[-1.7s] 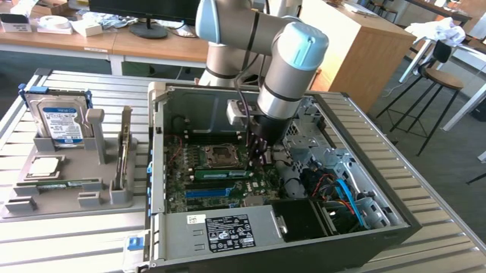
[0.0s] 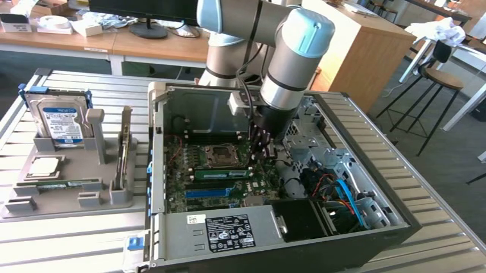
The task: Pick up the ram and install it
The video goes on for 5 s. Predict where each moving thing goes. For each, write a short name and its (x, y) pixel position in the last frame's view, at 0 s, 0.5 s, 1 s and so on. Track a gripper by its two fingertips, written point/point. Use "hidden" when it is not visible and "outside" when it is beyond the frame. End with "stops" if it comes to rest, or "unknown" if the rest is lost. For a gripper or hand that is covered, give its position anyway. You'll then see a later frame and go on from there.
gripper: (251, 164)/(251, 164) (251, 164)/(251, 164) (247, 164)/(247, 164) (242, 164)/(242, 164) (237, 164)/(237, 164) (232, 164)/(232, 164) (228, 165)/(228, 165) (223, 165)/(223, 165) (219, 165)/(219, 165) (215, 165)/(216, 165) (213, 165)/(213, 165)

